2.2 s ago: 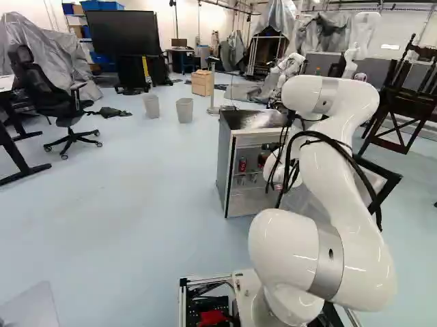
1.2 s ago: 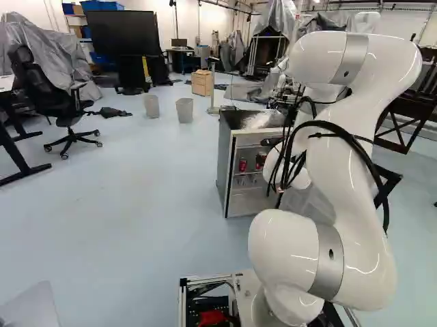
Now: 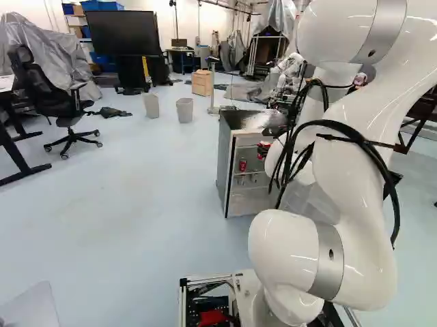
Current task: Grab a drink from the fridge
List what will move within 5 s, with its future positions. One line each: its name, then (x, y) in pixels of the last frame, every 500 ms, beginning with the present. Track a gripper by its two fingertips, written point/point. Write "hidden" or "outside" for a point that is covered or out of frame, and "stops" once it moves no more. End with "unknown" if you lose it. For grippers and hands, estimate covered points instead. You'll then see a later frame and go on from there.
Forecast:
red soda can: (264, 151) (265, 145) (267, 138) (268, 132) (269, 126) (268, 122) (265, 122) (263, 122) stops
robot's right gripper: (258, 145)/(267, 145) (259, 139)/(268, 139) (261, 133)/(270, 132) (261, 126)/(271, 126) (262, 121)/(271, 120) (261, 117)/(271, 115) (260, 118)/(269, 117) (258, 119)/(266, 118) (256, 118)/(264, 116) stops

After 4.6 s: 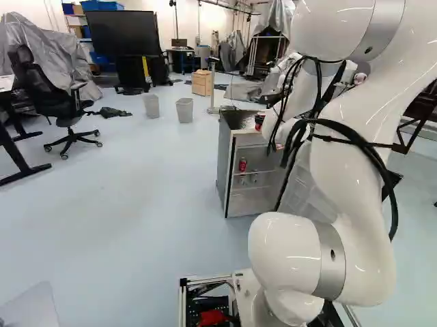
robot's right gripper: (256, 117)/(264, 116) (256, 117)/(264, 117) (250, 118)/(273, 118) (256, 120)/(281, 121) (268, 116)/(294, 117) (280, 117)/(308, 118) (293, 119)/(323, 121) (306, 121)/(337, 125) (319, 124)/(351, 129) (331, 127)/(365, 133) (341, 130)/(376, 138)

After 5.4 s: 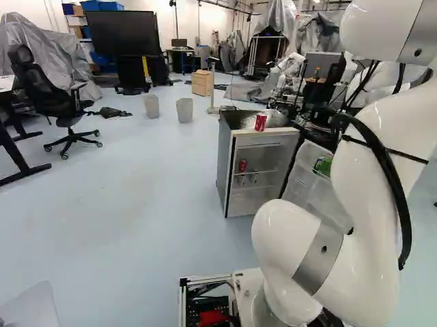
black mini fridge door: (330, 192) (330, 192) (330, 192) (330, 192) (330, 192) (329, 192) (323, 193) (315, 194) (308, 194) (300, 194) (292, 194)
robot's right gripper: (345, 136)/(381, 144) (349, 136)/(384, 144) (348, 137)/(382, 145) (345, 147)/(378, 155) (344, 148)/(378, 157) (343, 150)/(377, 159) (341, 152)/(375, 162) (338, 154)/(373, 164) (335, 157)/(370, 167) (331, 159)/(366, 169) (324, 161)/(361, 171)

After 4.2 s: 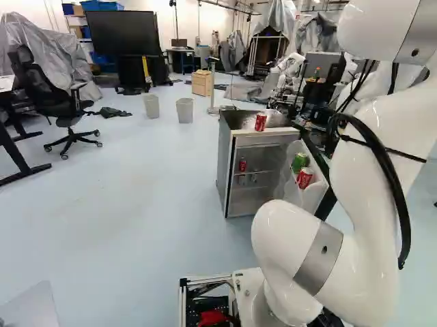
black mini fridge door: (305, 194) (296, 194) (288, 194) (282, 193) (277, 192) (273, 191) (270, 189) (266, 186) (265, 184) (264, 182) (263, 181)
robot's right gripper: (333, 157)/(369, 168) (328, 159)/(364, 170) (322, 162)/(358, 172) (314, 165)/(351, 175) (305, 167)/(341, 176) (292, 165)/(327, 172) (280, 161)/(313, 166) (274, 158)/(305, 162) (272, 159)/(303, 162) (269, 158)/(298, 160) (266, 155)/(293, 157)

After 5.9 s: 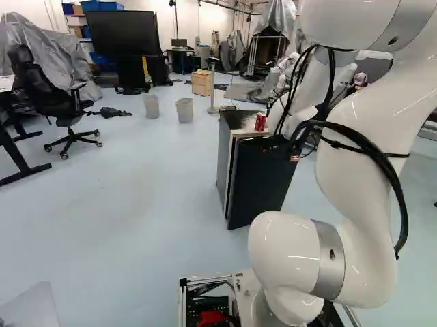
robot's right gripper: (264, 150)/(290, 150) (262, 149)/(287, 149) (259, 147)/(284, 148) (257, 146)/(281, 146) (255, 144)/(279, 144) (255, 146)/(280, 146) (255, 145)/(281, 144) (248, 133)/(273, 133) (246, 121)/(271, 121) (246, 119)/(271, 119) (248, 117)/(271, 117)

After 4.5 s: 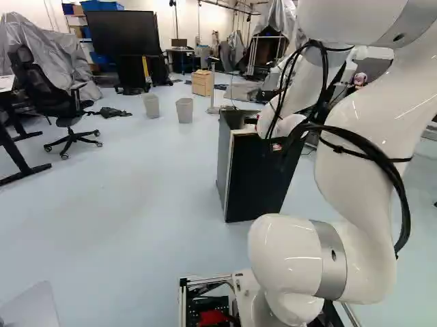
red soda can: (261, 122) (261, 122) (261, 122) (261, 121) (261, 118) (260, 115) (260, 113) (259, 113) (256, 115) hidden hidden
robot's right gripper: (246, 119)/(271, 119) (248, 117)/(271, 117) (249, 115)/(272, 115) (250, 114)/(269, 115) (254, 114)/(263, 114) (255, 108)/(264, 108) (256, 104)/(265, 104) (255, 105)/(264, 105) (251, 108)/(260, 108) (244, 115)/(254, 115) (238, 126)/(248, 126)

